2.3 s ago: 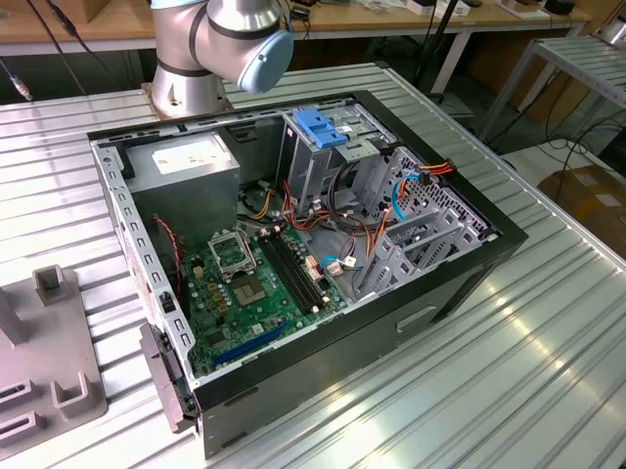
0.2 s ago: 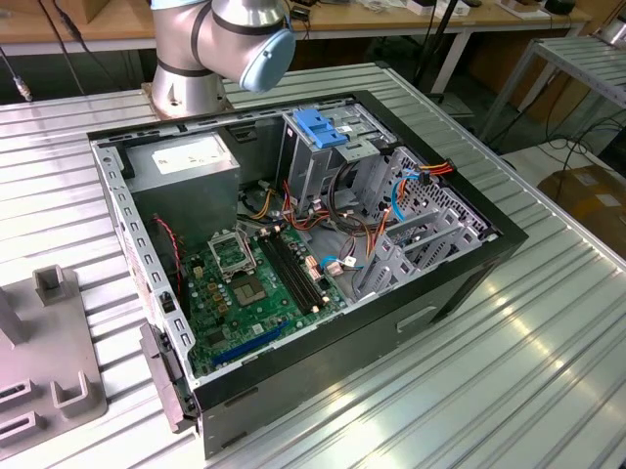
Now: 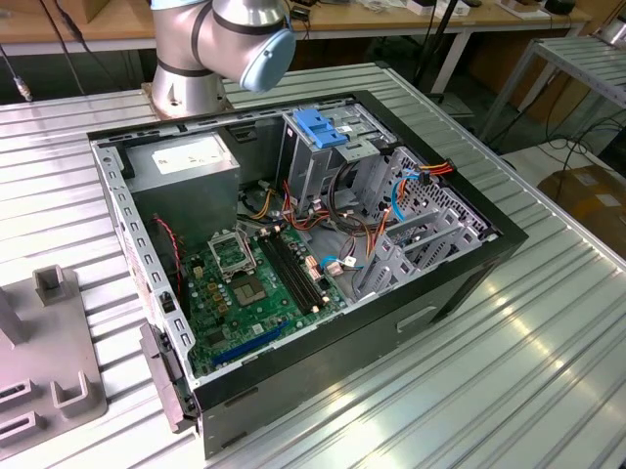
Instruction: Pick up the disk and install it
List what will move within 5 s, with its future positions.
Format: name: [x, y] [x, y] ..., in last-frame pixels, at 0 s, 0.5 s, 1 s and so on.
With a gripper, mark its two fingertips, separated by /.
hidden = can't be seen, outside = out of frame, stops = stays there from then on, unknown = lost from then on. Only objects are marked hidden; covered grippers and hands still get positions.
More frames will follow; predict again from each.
hard disk in blue caddy: hidden [0, 70] [0, 70] [0, 68] [10, 67] [20, 65] [29, 63] [39, 61] [58, 60] [78, 59] [99, 57]
gripper: outside outside outside outside outside outside outside outside [7, 13]/[11, 30] [41, 11]/[46, 28] [59, 11]/[65, 27]

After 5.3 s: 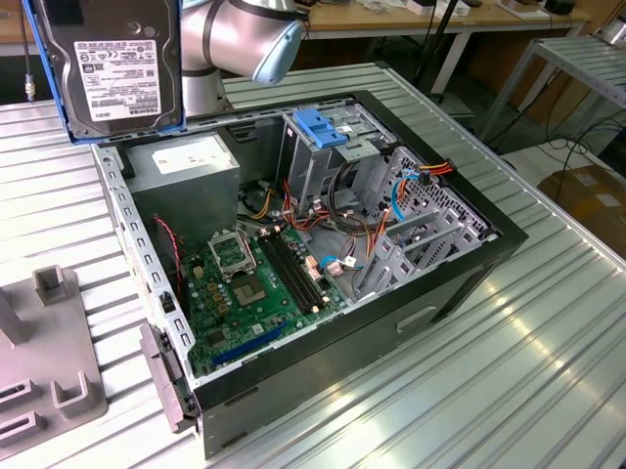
hard disk in blue caddy: [111, 57] [127, 60] [141, 63] [159, 68] [180, 73] [199, 79] [219, 83] [240, 86] [252, 87] [262, 88] [264, 88]
gripper: [69, 13]/[75, 29] [86, 17]/[92, 33] [103, 21]/[110, 38] [122, 27]/[130, 44] [145, 34]/[154, 51] [166, 40]/[176, 58] [184, 45]/[196, 63] [206, 49]/[218, 67] [229, 52]/[242, 70] stops

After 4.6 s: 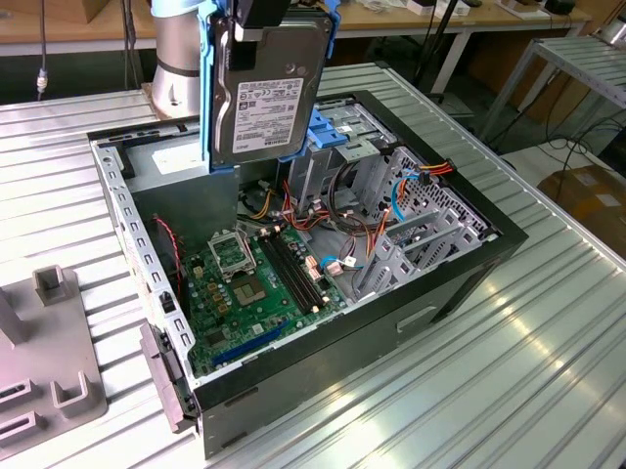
hard disk in blue caddy: [264, 88] [264, 89] [265, 90] [269, 94] [275, 97] [282, 99] [290, 100] [297, 101] [307, 101] [317, 99] [328, 98]
gripper: [233, 52]/[246, 70] [233, 52]/[246, 70] [234, 53]/[247, 71] [237, 56]/[250, 74] [243, 61]/[256, 80] [248, 64]/[262, 82] [260, 64]/[275, 83] [269, 64]/[283, 83] [279, 63]/[293, 81] [289, 62]/[304, 80] [303, 62]/[318, 79]

